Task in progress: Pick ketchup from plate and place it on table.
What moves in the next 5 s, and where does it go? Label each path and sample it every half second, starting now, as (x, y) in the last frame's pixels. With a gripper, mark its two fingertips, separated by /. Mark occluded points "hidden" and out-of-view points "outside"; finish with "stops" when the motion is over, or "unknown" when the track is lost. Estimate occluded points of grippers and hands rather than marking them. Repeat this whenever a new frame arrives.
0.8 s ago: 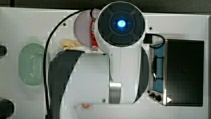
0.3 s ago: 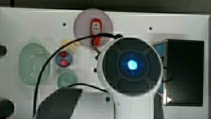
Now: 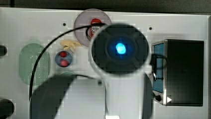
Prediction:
red ketchup bottle: (96, 34) (96, 34) (96, 34) (96, 34) (95, 33) (95, 32) (95, 31) (98, 26) (112, 24) (118, 36) (119, 53)
gripper: (118, 72)/(101, 55) (109, 57)/(93, 47) (109, 49)/(94, 43) (107, 41)/(93, 40) (101, 38)/(88, 37) (101, 35)/(90, 34) (101, 33)/(91, 33) (105, 35)/(94, 33) (117, 28)/(104, 25) (128, 53)/(115, 48) (127, 66)/(117, 62)

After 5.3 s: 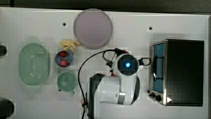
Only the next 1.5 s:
red ketchup bottle: (119, 62) (111, 65) (107, 66) (106, 66)
gripper: (123, 72)/(113, 67) (116, 71)/(106, 65) (116, 75)/(104, 67) (121, 65)/(108, 54)

